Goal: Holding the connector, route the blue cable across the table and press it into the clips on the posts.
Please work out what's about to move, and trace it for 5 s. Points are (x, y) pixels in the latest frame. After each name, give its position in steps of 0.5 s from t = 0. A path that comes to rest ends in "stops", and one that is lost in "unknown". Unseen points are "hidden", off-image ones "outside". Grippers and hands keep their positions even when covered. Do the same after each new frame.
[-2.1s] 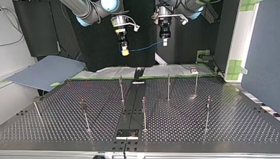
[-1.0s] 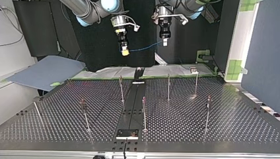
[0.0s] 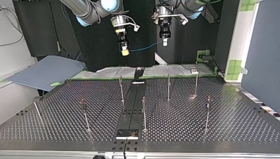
blue cable with connector: (156, 43) (156, 43) (156, 43) (156, 43) (156, 43) (157, 41) (157, 40) (158, 40) (161, 41) (165, 45) (169, 54)
robot's left gripper: (165, 45) (165, 45) (165, 45) (165, 45) (165, 45) (165, 44) (165, 44) (165, 44) (173, 39) (178, 45) (187, 55)
robot's right gripper: (126, 52) (126, 52) (126, 52) (126, 52) (126, 52) (129, 47) (129, 46) (129, 46) (131, 52) (135, 61) (139, 67)

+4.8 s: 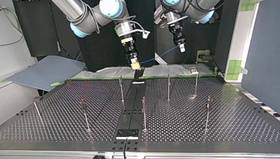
blue cable with connector: (167, 52) (173, 58) (178, 64) (184, 70) (187, 78) (190, 85) (194, 92) (196, 96) (196, 97) (194, 100) (194, 99)
robot's left gripper: (183, 51) (193, 61) (204, 66) (211, 75) (211, 83) (221, 90) (224, 99) (226, 102) (225, 108) (223, 114) (222, 113)
robot's right gripper: (136, 66) (140, 68) (148, 71) (152, 76) (155, 85) (164, 88) (163, 100) (166, 101) (164, 101) (159, 103) (158, 100)

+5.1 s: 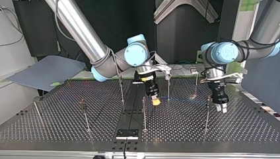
robot's left gripper: (223, 111) (220, 106) (218, 94) (215, 86) (209, 83) (198, 89) (183, 94) (184, 107) (186, 111) (187, 111) (189, 106)
robot's right gripper: (156, 99) (149, 101) (149, 101) (148, 100) (145, 101) (144, 102) (143, 102) stops

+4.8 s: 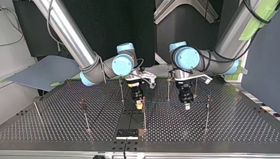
blue cable with connector: (189, 100) (188, 95) (188, 88) (187, 82) (187, 77) (186, 79) (184, 81) (183, 84) stops
robot's left gripper: (188, 109) (189, 100) (187, 92) (186, 80) (182, 72) (177, 75) (177, 78) (180, 87) (185, 91) (183, 89) (182, 82)
robot's right gripper: (141, 103) (142, 102) (145, 93) (148, 86) (148, 81) (147, 81) (144, 82) (141, 84) (137, 86) stops

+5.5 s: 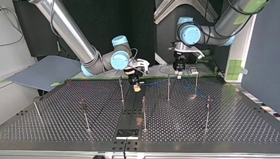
blue cable with connector: (181, 84) (180, 85) (178, 85) (178, 85) (178, 85) (178, 85) (178, 85) (178, 85) (177, 84) (176, 84) (174, 85)
robot's left gripper: (178, 76) (172, 70) (162, 72) (150, 72) (155, 82) (156, 87) (155, 87) (155, 87) (156, 88) (157, 88) (155, 91)
robot's right gripper: (137, 86) (135, 87) (132, 88) (132, 88) (131, 89) (130, 89) (131, 89) (132, 89) (132, 89) (127, 92) (123, 97)

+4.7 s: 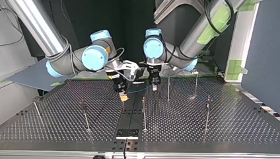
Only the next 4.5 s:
blue cable with connector: (175, 85) (174, 85) (177, 86) (179, 89) (177, 92) (175, 94) (174, 96) (172, 95) (169, 92) (166, 90)
robot's left gripper: (155, 90) (156, 93) (160, 101) (161, 105) (161, 109) (159, 115) (158, 119) (157, 113) (153, 104) (155, 93)
robot's right gripper: (125, 94) (121, 99) (119, 98) (119, 98) (115, 101) (108, 106) (106, 109) (105, 109) (106, 105) (103, 99)

